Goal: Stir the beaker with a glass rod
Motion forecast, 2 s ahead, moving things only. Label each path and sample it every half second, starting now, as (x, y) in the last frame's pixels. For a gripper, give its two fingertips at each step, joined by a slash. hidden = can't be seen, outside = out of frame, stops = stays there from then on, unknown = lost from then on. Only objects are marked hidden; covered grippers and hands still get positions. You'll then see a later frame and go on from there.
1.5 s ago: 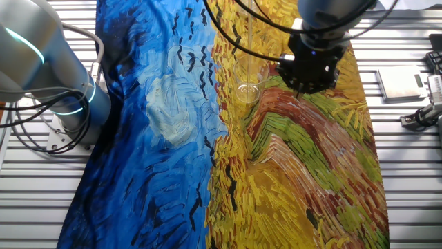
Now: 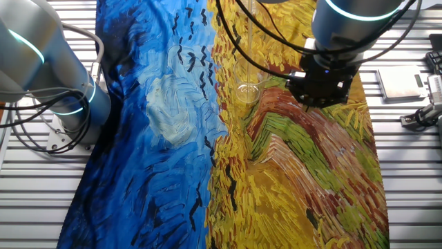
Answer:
thin glass rod: (308, 104) (308, 103) (308, 102) (309, 101) (318, 110)
gripper: (307, 109)/(307, 109) (307, 107)/(307, 107) (307, 106)/(307, 106) (306, 104)/(306, 104) (317, 116)/(317, 116)

